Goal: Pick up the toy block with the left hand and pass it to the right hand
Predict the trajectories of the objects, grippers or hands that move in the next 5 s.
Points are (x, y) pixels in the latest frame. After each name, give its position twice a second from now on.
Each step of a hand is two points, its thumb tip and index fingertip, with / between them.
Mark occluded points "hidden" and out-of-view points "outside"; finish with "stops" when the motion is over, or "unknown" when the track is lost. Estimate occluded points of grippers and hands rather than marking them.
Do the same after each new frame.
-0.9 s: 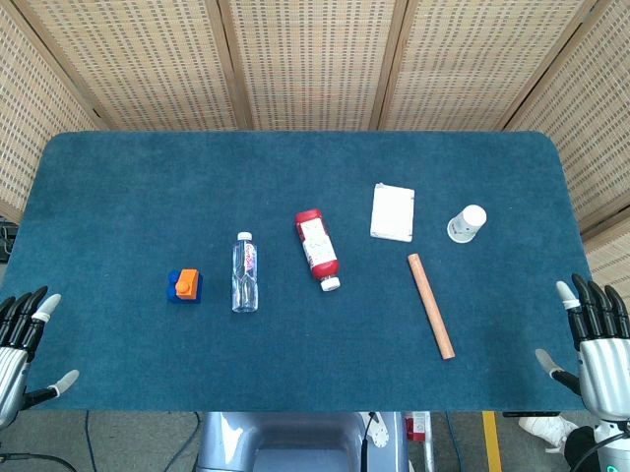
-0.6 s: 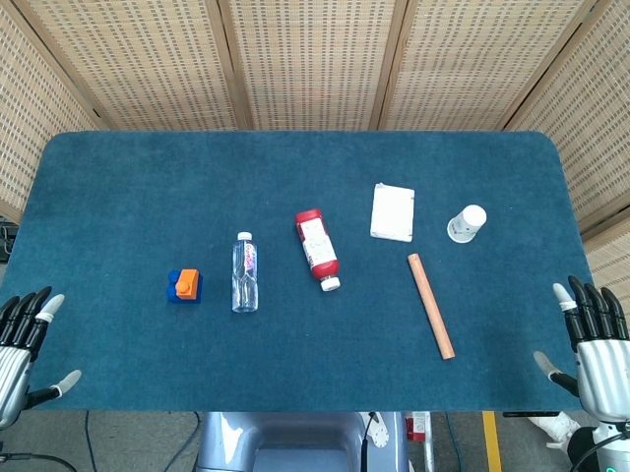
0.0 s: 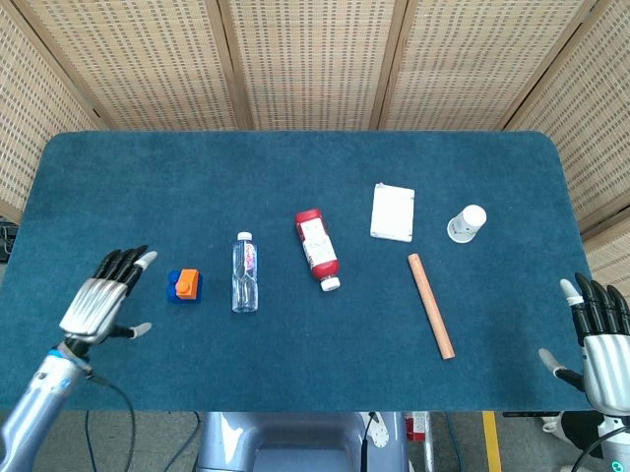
orange toy block: (187, 283) (187, 283) (187, 283) (186, 282) (182, 273) (179, 256) (179, 235) (263, 238) (304, 233) stops
blue toy block: (185, 287) (185, 287) (185, 287) (184, 286) (181, 277) (187, 264) (202, 246) (282, 252) (324, 247) stops
left robot hand: (151, 325)/(156, 253) (184, 307)/(196, 249) (188, 305)/(196, 255) (190, 299)/(194, 264) (188, 288)/(187, 259) (187, 271)/(182, 242) (183, 247)/(184, 220) (263, 250)/(269, 223) (304, 242)/(309, 219) stops
right robot hand: (540, 350)/(562, 280) (538, 347)/(558, 278) (538, 347)/(560, 278) (537, 347)/(558, 278) (537, 347)/(557, 278) (528, 345)/(545, 275) (496, 328)/(500, 261) (437, 293)/(440, 218) (392, 281)/(386, 206) (356, 285)/(342, 214) (333, 275)/(321, 223)

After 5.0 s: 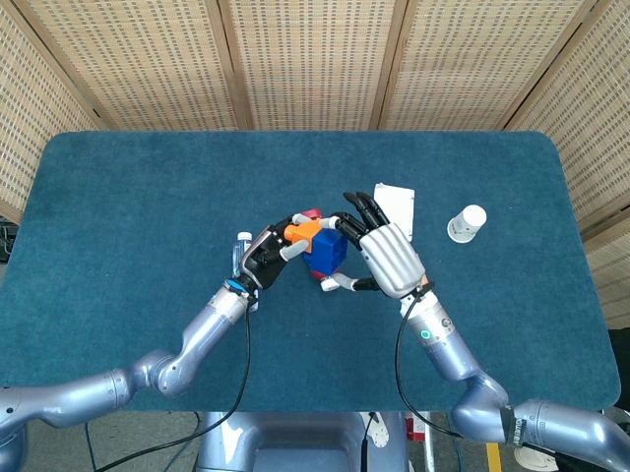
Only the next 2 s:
orange toy block: (304, 234) (301, 230) (292, 223) (249, 211) (200, 226)
blue toy block: (325, 250) (322, 247) (327, 240) (371, 234) (402, 240)
left robot hand: (307, 243)/(310, 220) (304, 241)/(305, 218) (292, 234)/(292, 212) (251, 224)/(249, 200) (204, 240)/(200, 214)
right robot hand: (333, 275)/(321, 223) (326, 271)/(319, 230) (337, 264)/(331, 223) (380, 257)/(374, 219) (409, 259)/(401, 226)

